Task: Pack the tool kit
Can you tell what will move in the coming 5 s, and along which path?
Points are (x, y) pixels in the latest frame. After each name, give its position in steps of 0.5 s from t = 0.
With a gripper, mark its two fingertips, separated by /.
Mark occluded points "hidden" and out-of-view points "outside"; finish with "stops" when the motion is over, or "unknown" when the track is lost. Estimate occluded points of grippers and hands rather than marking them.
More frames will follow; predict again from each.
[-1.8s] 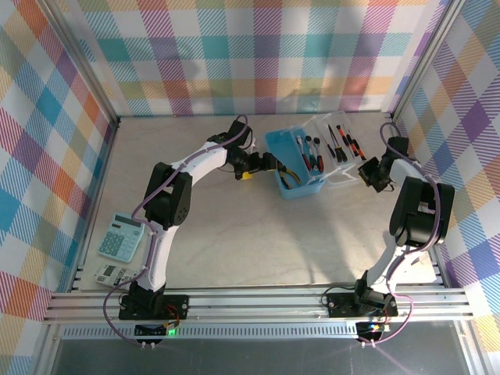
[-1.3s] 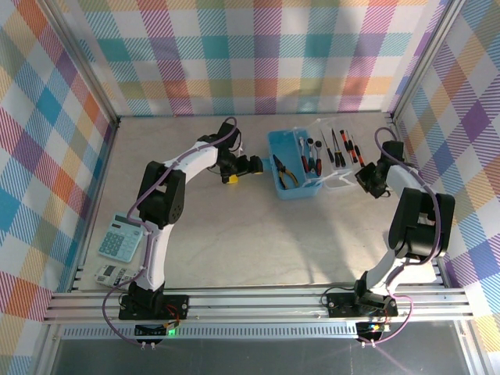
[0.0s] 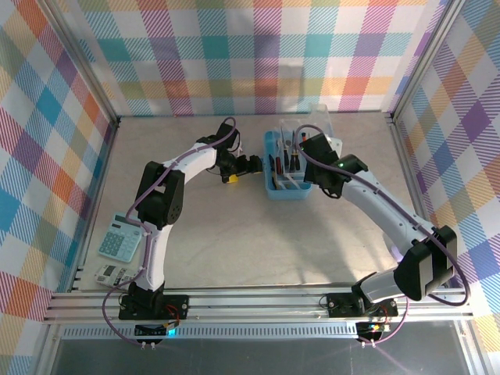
blue toolbox with clear lid: (296, 155) (292, 158) (288, 160) stops
robot's left gripper: (238, 179)/(259, 172) (238, 179)/(258, 172) (235, 179)/(255, 172) (225, 171)/(236, 165) (239, 173)/(241, 171) (245, 172)/(246, 171) (260, 176)/(261, 175) (259, 175)/(260, 174) (253, 168)/(255, 167) (250, 168)/(252, 167) (247, 165)/(249, 164)
robot's right gripper: (321, 172)/(321, 172) (297, 176)/(297, 176) (280, 167)/(293, 167) (288, 148)/(312, 151) (281, 138)/(304, 143) stops

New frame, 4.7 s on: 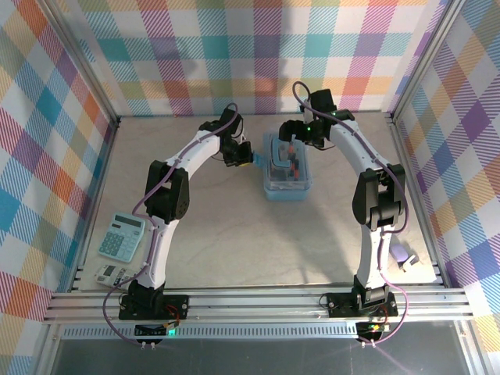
robot's left gripper: (249, 163)/(250, 163) (249, 165)/(251, 164) (254, 162)/(255, 161) (255, 166)/(256, 165) (254, 168)/(255, 168) (251, 172)/(253, 172) (255, 175)/(257, 175) (255, 175)/(255, 175) (246, 166)/(258, 162) (252, 161)/(264, 156) (253, 162)/(263, 158)

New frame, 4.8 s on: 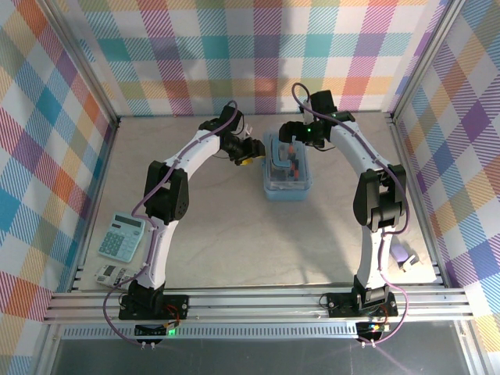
robot's left gripper: (253, 162)/(264, 157) (255, 161)/(262, 158) (256, 160)/(261, 159) (256, 161)/(262, 158) (258, 161)/(264, 158) (258, 163)/(265, 159) (257, 162)/(263, 159) (252, 166)/(257, 163) stops

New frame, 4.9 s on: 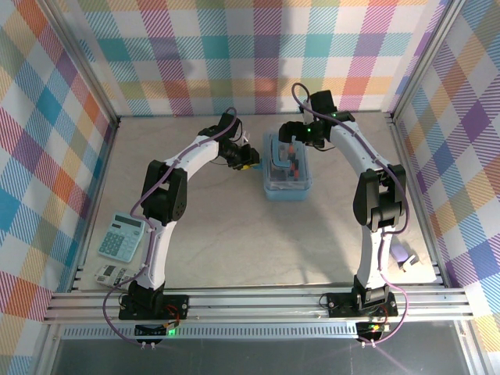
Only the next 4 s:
robot's left gripper: (253, 166)/(258, 164) (254, 163)/(260, 160) (258, 158)/(263, 156) (260, 158)/(266, 155) (261, 160)/(266, 157) (261, 162)/(266, 159) (262, 162)/(266, 159) (263, 162)/(266, 158) (227, 148)/(249, 141)
robot's right gripper: (281, 139)/(303, 143) (281, 139)/(303, 143) (281, 140)/(303, 143) (281, 140)/(303, 143) (281, 140)/(303, 143) (281, 139)/(302, 143) (280, 136)/(301, 143) (274, 133)/(293, 140) (281, 137)/(302, 143)

